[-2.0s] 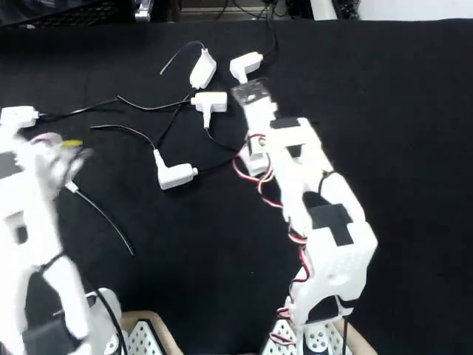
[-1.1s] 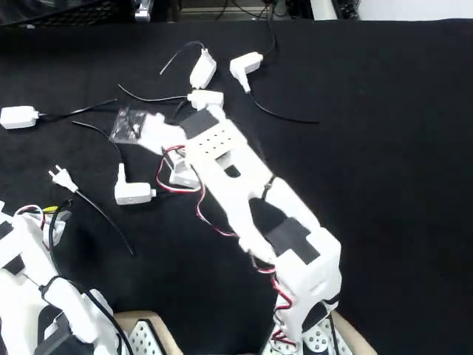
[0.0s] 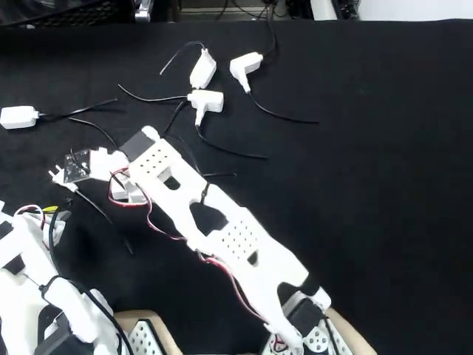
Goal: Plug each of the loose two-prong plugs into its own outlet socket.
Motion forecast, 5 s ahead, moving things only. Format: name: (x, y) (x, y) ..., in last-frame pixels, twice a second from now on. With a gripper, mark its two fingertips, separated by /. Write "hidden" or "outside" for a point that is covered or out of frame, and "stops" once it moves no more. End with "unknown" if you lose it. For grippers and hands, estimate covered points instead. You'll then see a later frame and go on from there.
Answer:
white socket with inserted plug: (130, 189) (128, 183) (189, 131) (239, 118) (243, 99) stops
white socket with inserted plug: (203, 70) (203, 70) (203, 70) (213, 67) (220, 67) stops
empty white outlet socket: (19, 117) (19, 117) (19, 117) (19, 117) (19, 117) (19, 117) (19, 117) (19, 117) (19, 117) (19, 117) (21, 132)
left gripper: (70, 213)/(63, 221) (70, 213)/(63, 221) (70, 213)/(63, 221) (70, 213)/(63, 221) (68, 212)/(61, 221) (48, 206)/(42, 216) (25, 192)/(21, 204) outside outside (41, 106)/(21, 127) (38, 121)/(24, 141)
right gripper: (131, 203)/(137, 183) (129, 195)/(135, 175) (188, 143)/(198, 125) (237, 130)/(247, 111) (243, 112)/(253, 92) (253, 116)/(267, 104) (239, 140)/(249, 130) (237, 143)/(248, 135) stops

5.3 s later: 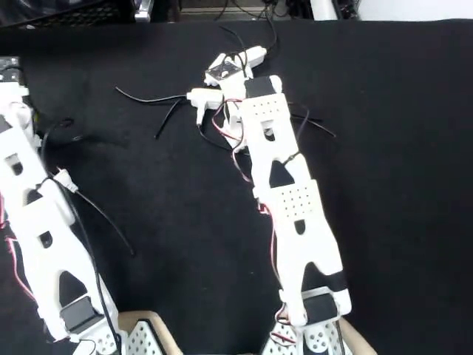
empty white outlet socket: (21, 141) (21, 150) (21, 150) (21, 150) (21, 152) (21, 152) (20, 155) (19, 158) hidden hidden (165, 248)
white two-prong plug: (64, 179) (64, 179) (64, 179) (64, 179) (64, 179) (64, 179) hidden hidden hidden hidden (41, 223)
left gripper: (35, 130)/(26, 149) (34, 127)/(20, 156) (35, 130)/(9, 159) (35, 150)/(7, 163) (40, 138)/(18, 160) (42, 138)/(19, 160) (36, 143)/(22, 163) (34, 145)/(27, 163) (51, 131)/(44, 147) (85, 111)/(76, 121) (129, 86)/(119, 89)
right gripper: (236, 145)/(246, 136) (236, 145)/(246, 136) (236, 145)/(246, 136) (236, 145)/(246, 136) (236, 145)/(246, 136) (236, 145)/(246, 136) (236, 145)/(246, 136) (236, 145)/(246, 136) (236, 145)/(246, 136) (248, 141)/(259, 133) (269, 134)/(281, 128)

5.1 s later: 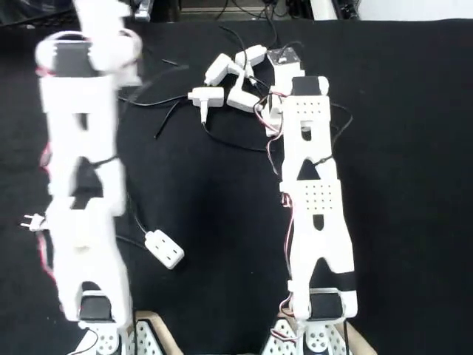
left gripper: (138, 81)/(127, 83) outside outside outside outside outside outside outside outside (46, 205)/(14, 231) (47, 213)/(25, 233)
right gripper: (273, 132)/(285, 126) (237, 139)/(248, 130) (162, 175)/(171, 163) (102, 237)/(108, 224) (93, 260)/(99, 247) (93, 255)/(99, 242) (94, 244)/(100, 231) (93, 233)/(100, 220) stops

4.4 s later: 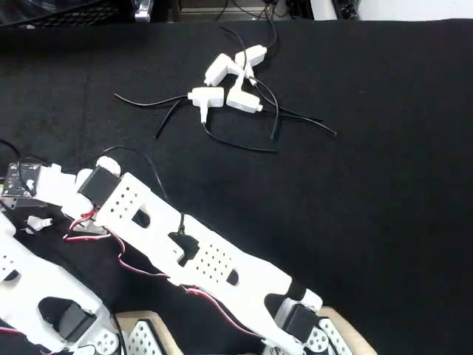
white two-prong plug: (36, 223) (35, 224) (34, 224) (34, 219) (32, 193) (41, 170) (94, 152) (146, 135) (163, 140) (157, 159) (151, 179)
left gripper: (46, 205)/(11, 231) (46, 209)/(24, 233) (48, 222)/(27, 234) (47, 217)/(29, 227) (45, 188)/(31, 200) (54, 162)/(44, 174) (108, 145)/(96, 156) (161, 127)/(149, 139) (180, 129)/(161, 144) (177, 144)/(147, 165) (173, 159)/(133, 185)
right gripper: (94, 231)/(101, 217) (94, 231)/(100, 218) (93, 231)/(100, 218) (100, 223)/(107, 210) (133, 182)/(143, 170) (165, 147)/(177, 136) (191, 140)/(203, 131) (218, 133)/(230, 125) (233, 130)/(245, 122) (242, 128)/(254, 122) (250, 127)/(262, 121)

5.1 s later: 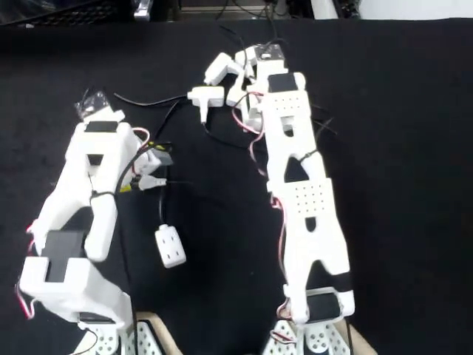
empty white outlet socket: (170, 246) (172, 250) (173, 254) (172, 252) (170, 246) (169, 245) (169, 245) (169, 249) (121, 232) stops
white two-prong plug: (149, 183) (149, 185) (148, 186) (137, 186) (119, 185) (116, 184) (121, 177) (112, 184) (49, 192) stops
left gripper: (172, 162)/(130, 189) (167, 168)/(133, 191) (161, 174)/(136, 192) (137, 173)/(113, 195) (100, 167)/(73, 199) (139, 169)/(106, 196) (147, 174)/(123, 192) (128, 189)/(118, 197) (63, 192)/(55, 200) (87, 176)/(55, 213) (74, 166)/(41, 212)

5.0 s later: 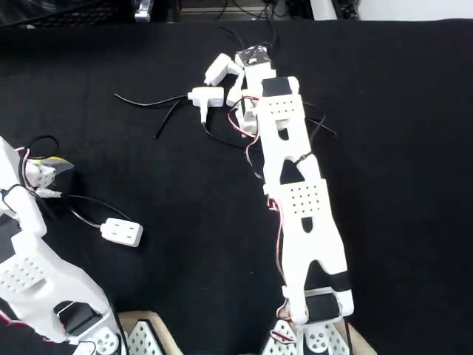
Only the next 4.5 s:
empty white outlet socket: (121, 232) (120, 233) (118, 246) (93, 267) (90, 269) (90, 269) (89, 270) (88, 270) (103, 255) (127, 229)
white two-prong plug: (47, 193) (45, 195) (57, 188) (29, 177) hidden hidden hidden hidden hidden hidden
left gripper: (74, 166)/(41, 212) (50, 192)/(41, 200) (61, 183)/(52, 191) (33, 171)/(24, 179) outside outside outside outside outside outside
right gripper: (246, 132)/(258, 126) (246, 132)/(258, 126) (246, 132)/(258, 126) (246, 132)/(258, 126) (207, 153)/(218, 145) (135, 202)/(145, 189) (86, 253)/(101, 234) (74, 276)/(94, 255) (88, 261)/(109, 243) (112, 226)/(131, 214)

